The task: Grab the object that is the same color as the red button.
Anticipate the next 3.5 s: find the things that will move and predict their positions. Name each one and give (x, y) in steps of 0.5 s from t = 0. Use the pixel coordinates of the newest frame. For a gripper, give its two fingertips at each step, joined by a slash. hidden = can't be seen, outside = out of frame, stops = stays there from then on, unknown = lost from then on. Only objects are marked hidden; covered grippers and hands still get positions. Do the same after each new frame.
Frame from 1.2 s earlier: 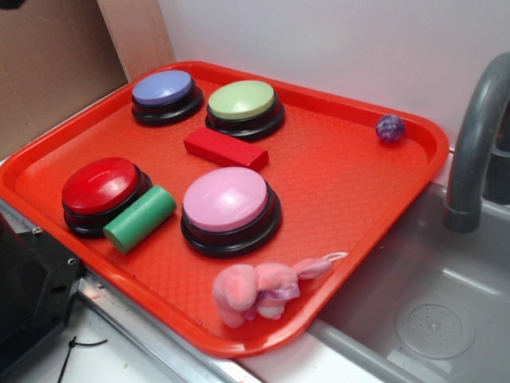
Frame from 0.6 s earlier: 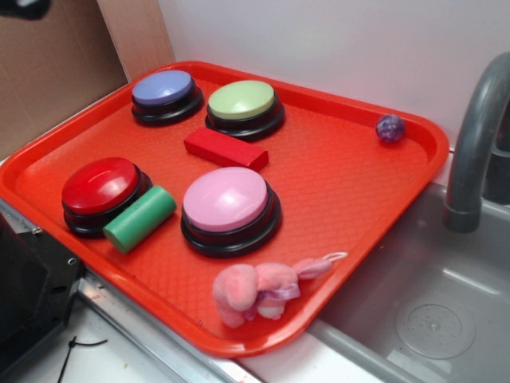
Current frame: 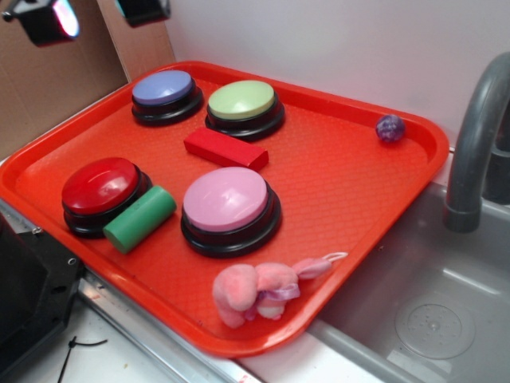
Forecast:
red rectangular block: (226, 149) (226, 149) (226, 149) (226, 150) (226, 150) (205, 128) (168, 75) (144, 17)
robot's right gripper: (79, 42)/(152, 24) (157, 89)/(220, 57) (208, 149)/(260, 123) (217, 168)/(266, 143) (222, 173)/(261, 153) (192, 159)/(235, 143) (152, 81)/(201, 75) (130, 25)/(168, 18)

